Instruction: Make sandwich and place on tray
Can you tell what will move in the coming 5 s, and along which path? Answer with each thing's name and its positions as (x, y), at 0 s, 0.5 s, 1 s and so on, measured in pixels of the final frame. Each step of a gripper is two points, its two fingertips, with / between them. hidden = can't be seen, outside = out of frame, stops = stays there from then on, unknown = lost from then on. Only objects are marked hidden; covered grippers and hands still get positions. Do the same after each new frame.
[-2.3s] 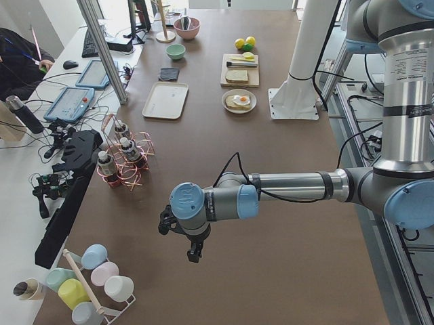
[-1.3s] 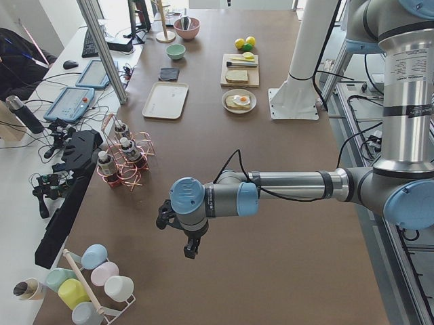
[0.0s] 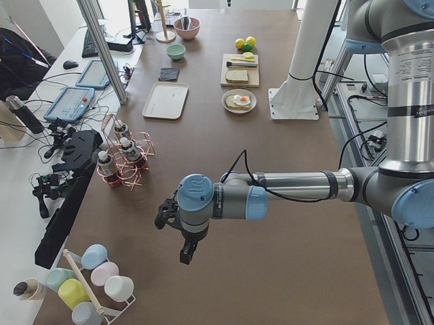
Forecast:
robot's left gripper: (190, 259)/(200, 234) (188, 258)/(198, 232) (182, 251)/(194, 227) (178, 225)/(190, 202) (178, 203)/(189, 182) (181, 195)/(191, 174) (183, 187)/(191, 167) stops
robot's right gripper: (229, 7)/(228, 1) (226, 6)/outside (224, 4)/outside (222, 4)/outside (222, 7)/(220, 4) (219, 23)/(218, 18) (220, 46)/(221, 41) (229, 62)/(230, 57) (235, 69)/(235, 66) (236, 72)/(236, 69) (236, 73)/(236, 70)

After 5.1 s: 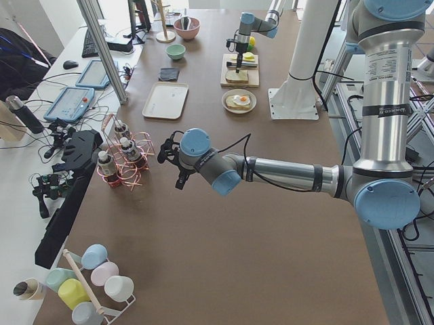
plain bread slice: (237, 76) (234, 74) (232, 71) (230, 69) (235, 76) (239, 83) (239, 87) (239, 92) (239, 96) stops
robot's right gripper: (236, 73)/(236, 71) (236, 73)/(236, 72) (236, 70)/(236, 70) (230, 62)/(230, 61) (229, 63)/(229, 63) (239, 75)/(239, 75) (245, 84)/(245, 84) (242, 86)/(242, 86) (239, 88)/(239, 88) stops

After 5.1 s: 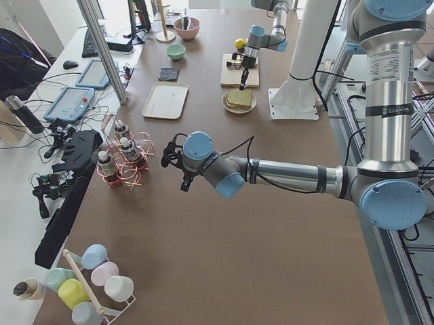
robot's left gripper: (186, 186)/(194, 166) (186, 186)/(194, 166) (186, 186)/(194, 166) (189, 180)/(196, 160) (197, 161)/(202, 142) (206, 138)/(209, 120) (215, 121)/(217, 105) (225, 112)/(227, 97) (227, 116)/(229, 102) (233, 119)/(235, 106) (236, 120)/(238, 110)
robot's right gripper: (240, 89)/(240, 89) (240, 90)/(240, 90) (241, 91)/(241, 90) (230, 82)/(232, 80) (219, 71)/(221, 66) (214, 56)/(215, 50) (218, 35)/(217, 29) (222, 18)/(220, 12) (222, 10)/(221, 4) stops

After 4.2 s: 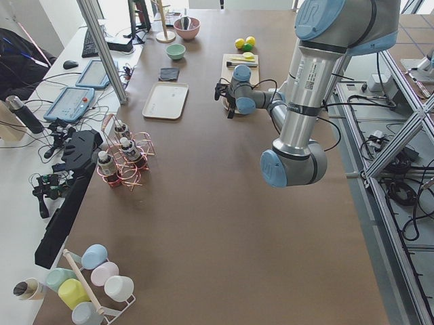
plain bread slice: hidden hidden (239, 98) (239, 98) (240, 98) (241, 99) (232, 96) (222, 93) (210, 91) (193, 92) (176, 92)
round white plate: (239, 101) (239, 101) (239, 101) (239, 101) (239, 101) (240, 102) (231, 99) (221, 96) (210, 94) (192, 94) (175, 95)
bread slice with fried egg: hidden hidden (239, 102) (239, 102) (239, 102) (240, 102) (231, 99) (221, 96) (210, 94) (192, 95) (175, 96)
robot's left gripper: (228, 118)/(230, 104) (235, 119)/(237, 108) (236, 120)/(238, 110) (238, 119)/(240, 112) (241, 117)/(242, 111) (242, 116)/(242, 113) (240, 114)/(240, 114) (230, 112)/(231, 111) (208, 105)/(208, 105) (185, 101)/(185, 101) (168, 102)/(168, 101)

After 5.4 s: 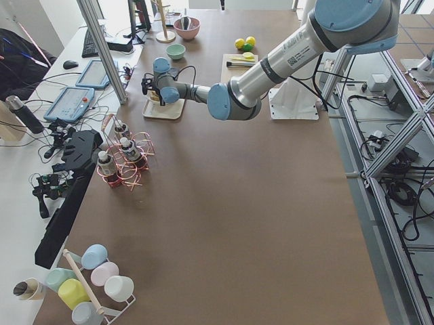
robot's left gripper: (163, 106)/(163, 105) (162, 108)/(162, 102) (163, 109)/(163, 95) (180, 112)/(180, 97) (192, 142)/(196, 126) (186, 201)/(196, 181) (197, 249)/(207, 226) (211, 267)/(217, 241) (201, 257)/(207, 232) (196, 247)/(202, 222) (199, 250)/(204, 225)

